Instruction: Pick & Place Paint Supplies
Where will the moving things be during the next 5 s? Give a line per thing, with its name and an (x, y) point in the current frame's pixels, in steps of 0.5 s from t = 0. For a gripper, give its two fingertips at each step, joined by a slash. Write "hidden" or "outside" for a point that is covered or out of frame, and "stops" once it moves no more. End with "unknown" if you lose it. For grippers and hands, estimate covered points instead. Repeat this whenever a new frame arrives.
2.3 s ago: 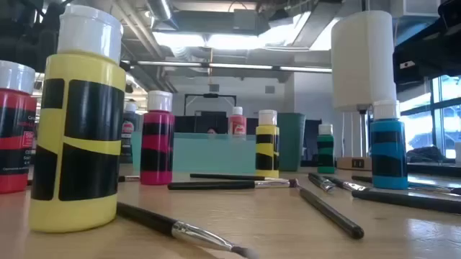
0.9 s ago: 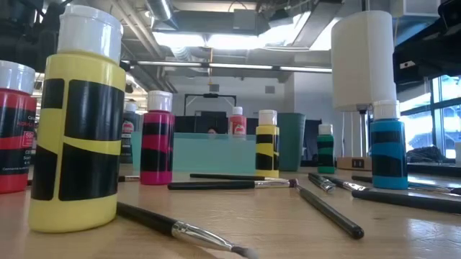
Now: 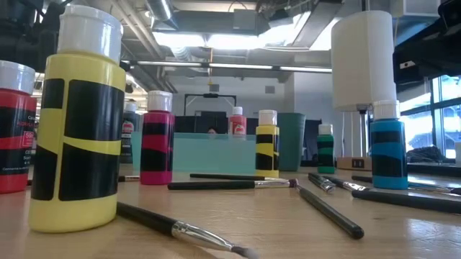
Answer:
robot's left gripper: (130, 70)/(127, 68) (130, 70)/(127, 68) (130, 70)/(127, 68) (130, 69)/(127, 68) (130, 69)/(127, 68) (130, 66)/(127, 61) (130, 56)/(127, 51) (129, 39)/(126, 34) (127, 16)/(123, 9) (125, 7)/outside (127, 9)/outside
robot's right gripper: (407, 50)/(406, 50) (407, 50)/(406, 50) (407, 50)/(406, 50) (407, 50)/(406, 50) (407, 50)/(406, 50) (407, 44)/(406, 45) (428, 33)/(426, 33) (417, 28)/(415, 28) (401, 25)/(400, 25) (385, 37)/(379, 43) (391, 31)/(374, 47)

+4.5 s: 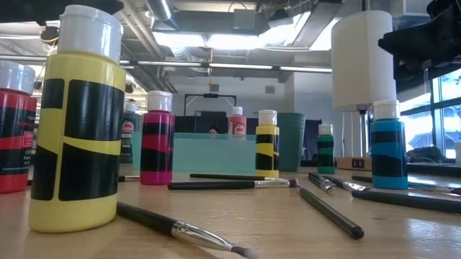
robot's left gripper: (125, 6)/outside (127, 10)/outside (114, 28)/(110, 17) (100, 58)/(91, 54) (99, 68)/(92, 66) (97, 68)/(91, 64) (99, 65)/(85, 60) (99, 67)/(85, 59) (99, 68)/(86, 61) (99, 70)/(84, 63) (102, 69)/(88, 66)
robot's right gripper: (384, 38)/(379, 43) (391, 31)/(374, 47) (389, 31)/(371, 50) (389, 30)/(371, 52) (390, 36)/(371, 58) (389, 30)/(370, 51) (389, 27)/(370, 45) (389, 26)/(370, 47) (390, 13)/(370, 38) stops

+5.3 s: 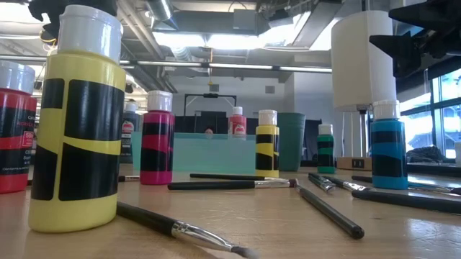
robot's left gripper: (102, 71)/(89, 67) (105, 68)/(93, 59) (101, 88)/(88, 82) (101, 95)/(90, 90) (101, 95)/(90, 90) (99, 95)/(92, 92) (99, 96)/(91, 93) (99, 100)/(94, 98) (95, 101)/(92, 99) (101, 89)/(98, 89) (108, 63)/(106, 61)
robot's right gripper: (390, 14)/(370, 39) (390, 15)/(370, 39) (390, 15)/(370, 39) (390, 15)/(370, 40) (390, 15)/(370, 40) (390, 15)/(370, 40) (390, 16)/(370, 40) (390, 16)/(370, 41) outside/(373, 27) stops

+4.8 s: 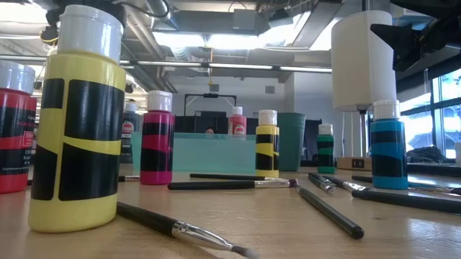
purple paint bottle: hidden (130, 83) (177, 76) (181, 97) (179, 110) (173, 122) (171, 125) (170, 128) (167, 131) stops
robot's left gripper: (102, 75)/(98, 74) (135, 56)/(134, 55) (179, 58)/(180, 56) (182, 75)/(182, 73) (180, 89)/(181, 87) (173, 102)/(173, 100) (173, 103)/(174, 101) (172, 103)/(173, 102) (170, 110)/(170, 109) stops
robot's right gripper: outside/(372, 27) outside/(372, 27) outside/(374, 25) outside/(380, 22) stops

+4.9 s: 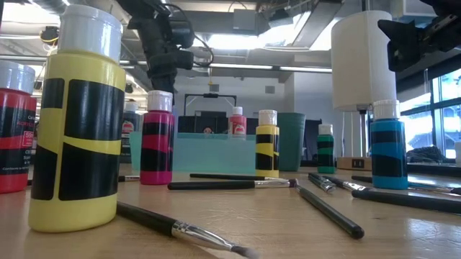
robot's left gripper: (171, 109)/(171, 106) (170, 109)/(171, 106) (170, 92)/(171, 88) (161, 49)/(161, 42) (147, 3)/outside outside stops
robot's right gripper: outside/(380, 23) outside/(380, 23) outside/(379, 24) outside outside outside outside outside outside outside outside

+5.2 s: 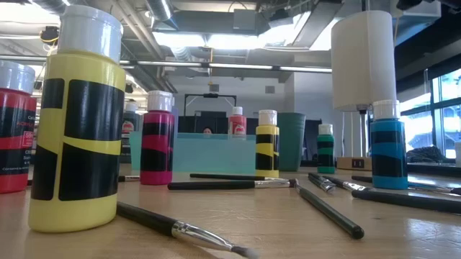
robot's left gripper: outside outside outside outside outside outside outside outside outside (136, 11)/(133, 0) (118, 52)/(122, 54)

